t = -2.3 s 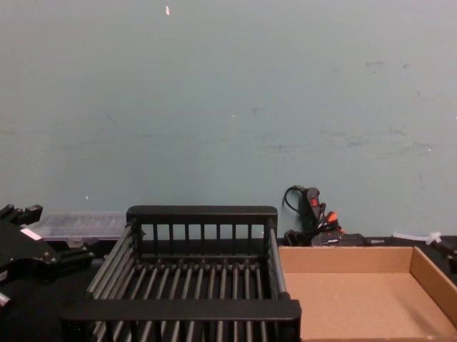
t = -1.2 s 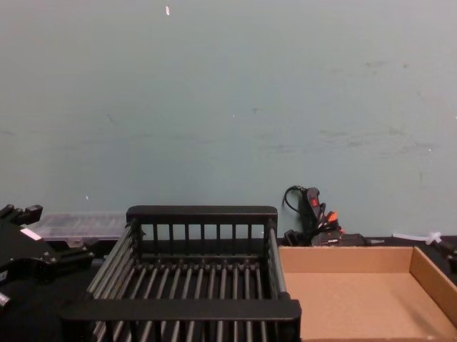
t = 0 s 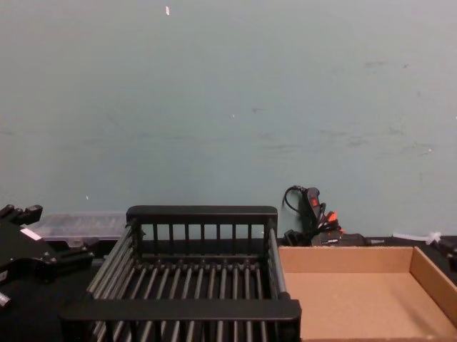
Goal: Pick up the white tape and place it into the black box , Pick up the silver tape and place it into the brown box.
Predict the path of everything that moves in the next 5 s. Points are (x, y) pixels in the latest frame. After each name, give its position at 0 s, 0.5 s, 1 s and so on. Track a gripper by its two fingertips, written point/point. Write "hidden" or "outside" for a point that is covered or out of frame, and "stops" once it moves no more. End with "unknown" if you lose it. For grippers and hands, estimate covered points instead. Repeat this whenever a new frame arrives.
right gripper: (436, 247)/(456, 238) (446, 246)/(456, 239) (446, 281)/(456, 276) outside outside outside outside outside outside outside outside

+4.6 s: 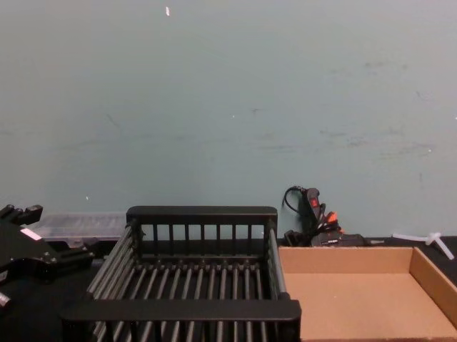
silver duct tape roll: hidden hidden (388, 294) (377, 239) (359, 252) (356, 278) (357, 289) (359, 293) (361, 296) stops
right gripper: outside outside (395, 272)/(407, 264) (386, 219)/(397, 212) (367, 235)/(378, 229) (363, 262)/(374, 256) (362, 273)/(376, 265) (354, 276)/(383, 262) (347, 279)/(390, 259) (345, 278)/(396, 254) (349, 274)/(399, 248)

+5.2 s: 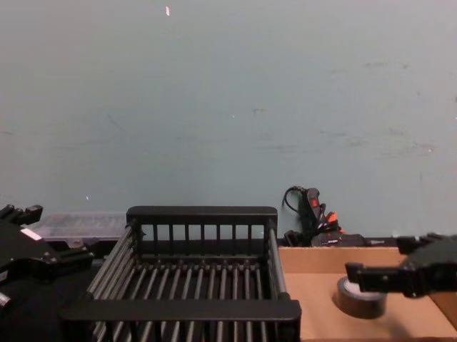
right gripper: (350, 273)/(401, 245) (373, 311)/(436, 297) outside outside outside outside outside outside outside outside outside

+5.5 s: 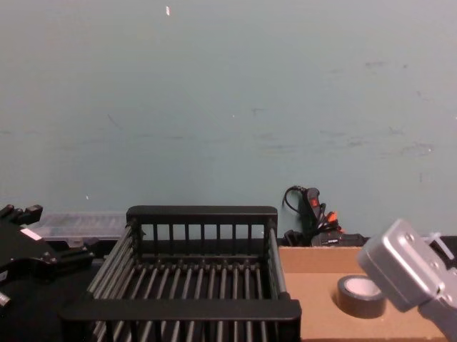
white tape roll: hidden hidden hidden (248, 328) (249, 262) (233, 221) (216, 231) (210, 249) (221, 289) (226, 304) (226, 306)
right gripper: outside outside outside (263, 314)/(273, 306) (264, 229)/(273, 221) (250, 197)/(258, 191) (234, 210)/(242, 203) (228, 229)/(237, 224) (223, 232)/(241, 221) (214, 236)/(248, 217) (217, 229)/(258, 206)

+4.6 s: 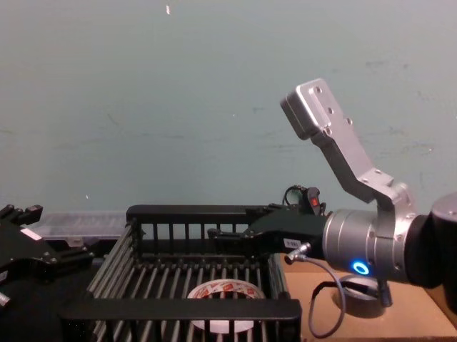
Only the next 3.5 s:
right gripper: (212, 237)/(249, 216) (219, 227)/(260, 203) (225, 217)/(271, 191) (285, 227)/(335, 204) (344, 238)/(400, 218) (380, 248)/(439, 230) (381, 253)/(439, 236) (381, 253)/(438, 235)

